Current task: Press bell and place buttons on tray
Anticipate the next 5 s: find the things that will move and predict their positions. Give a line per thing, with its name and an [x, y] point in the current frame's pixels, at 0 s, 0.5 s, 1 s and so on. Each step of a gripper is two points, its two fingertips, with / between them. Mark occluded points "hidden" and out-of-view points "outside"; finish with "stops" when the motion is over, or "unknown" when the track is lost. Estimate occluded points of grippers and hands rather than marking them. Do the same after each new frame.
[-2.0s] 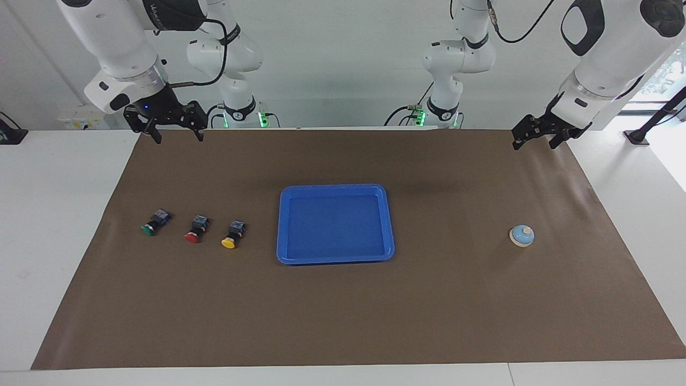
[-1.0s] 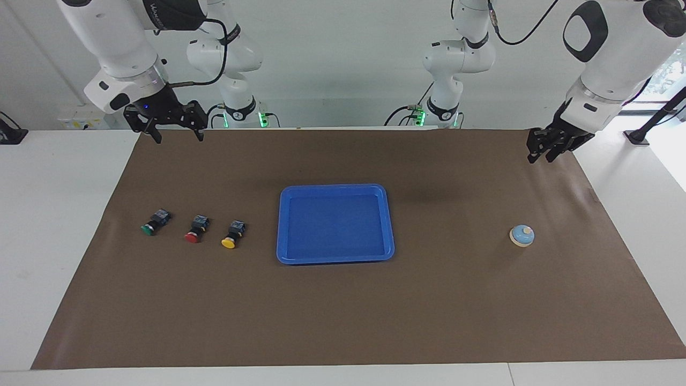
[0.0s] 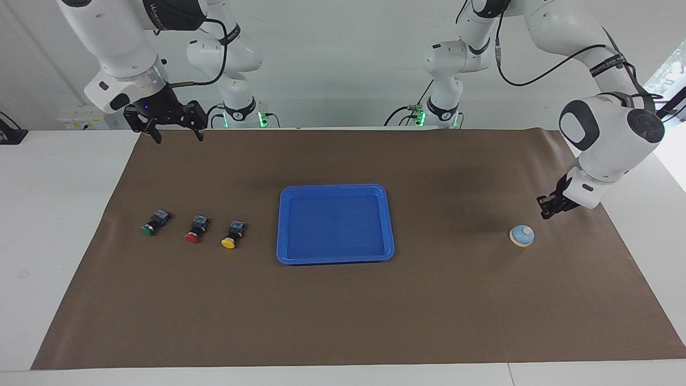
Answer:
yellow push button: [233, 235] [233, 235] [233, 235] [233, 235] [233, 235] [233, 235] [233, 235] [233, 235] [233, 235] [233, 234] [258, 227]
robot's left gripper: [545, 219]/[545, 219] [534, 233]/[534, 233] [538, 224]/[540, 224] [527, 171]/[553, 170] [526, 148]/[559, 147] [525, 149]/[558, 148] [524, 152]/[556, 151] [515, 152]/[549, 152] stops
robot's right gripper: [160, 140]/[199, 138] [160, 140]/[199, 138] [160, 140]/[199, 138] [161, 138]/[199, 136] [162, 139]/[200, 136] [189, 169]/[224, 168] [206, 206]/[237, 206] [215, 221]/[244, 222] [218, 229]/[245, 230] [231, 230]/[243, 230] [250, 221]/[264, 221]

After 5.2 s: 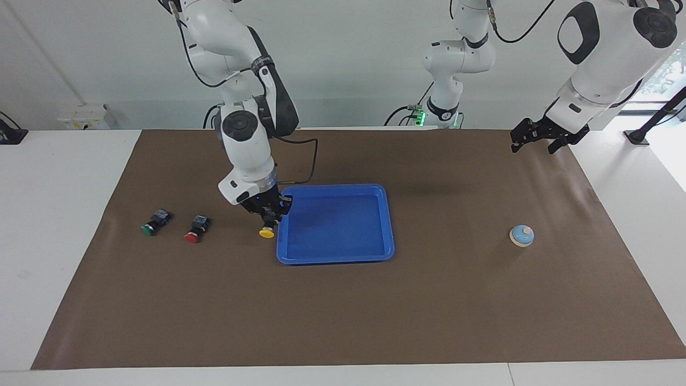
yellow push button: [269, 224] [289, 227] [301, 234] stops
red push button: [197, 228] [197, 228] [197, 228] [197, 228] [197, 228] [197, 228] [197, 228] [198, 228] [247, 220] [303, 214] [328, 217]
robot's right gripper: [265, 219]/[279, 220] [294, 227]/[307, 229] [297, 229]/[310, 232] [262, 215]/[291, 221] [189, 218]/[220, 222] [173, 221]/[201, 224] [181, 223]/[206, 225] [195, 223]/[208, 224] [243, 214]/[257, 214] [316, 205]/[329, 206] [323, 215]/[334, 217]

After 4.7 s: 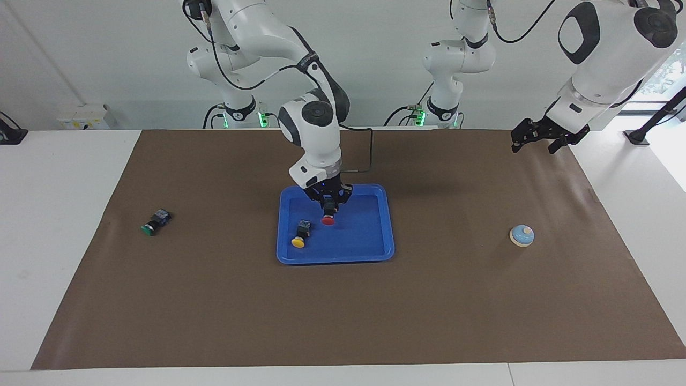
green push button: [155, 222] [155, 222] [155, 222] [155, 222] [155, 222] [155, 222] [155, 222] [168, 218] [241, 201] [329, 194] [349, 210]
robot's right gripper: [324, 209]/[337, 210] [321, 214]/[336, 217] [269, 201]/[298, 209] [166, 205]/[197, 210] [141, 207]/[167, 215] [142, 209]/[166, 218] [148, 218]/[165, 225] [164, 218]/[176, 221] [228, 194]/[243, 195] [325, 192]/[339, 193] [349, 212]/[361, 213]

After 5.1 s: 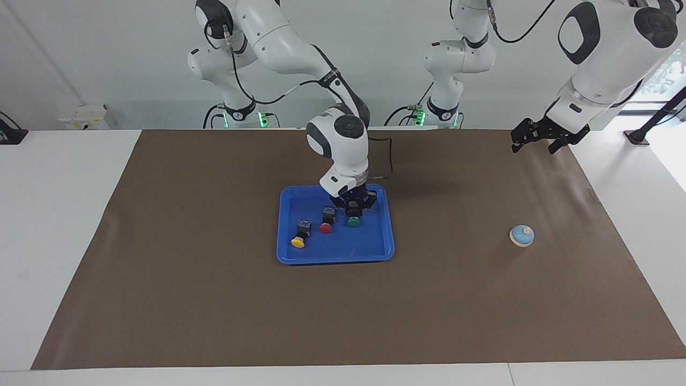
robot's left gripper: [517, 149]/[551, 149] [517, 149]/[551, 149] [517, 149]/[551, 149] [517, 149]/[551, 149] [517, 149]/[551, 149] [517, 149]/[551, 149] [517, 149]/[551, 149] [517, 149]/[551, 149] [517, 149]/[551, 149] [521, 154]/[550, 154] [549, 186]/[549, 186]
robot's right gripper: [348, 214]/[360, 215] [338, 211]/[359, 214] [268, 192]/[299, 197] [203, 163]/[238, 162] [194, 136]/[229, 134] [185, 137]/[221, 135] [174, 136]/[211, 134] [162, 127]/[200, 126] [164, 127]/[203, 125] [166, 141]/[205, 140] [165, 140]/[203, 138]

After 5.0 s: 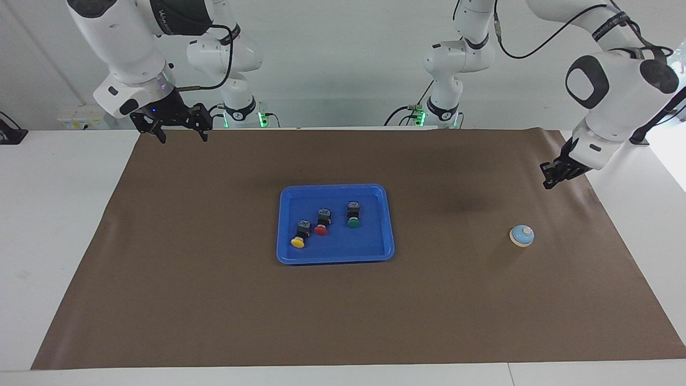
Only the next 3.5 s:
robot's left gripper: [549, 185]/[550, 185] [542, 222]/[542, 222] [532, 230]/[533, 230] [531, 227]/[531, 227] [525, 193]/[545, 192] [520, 148]/[552, 147] stops

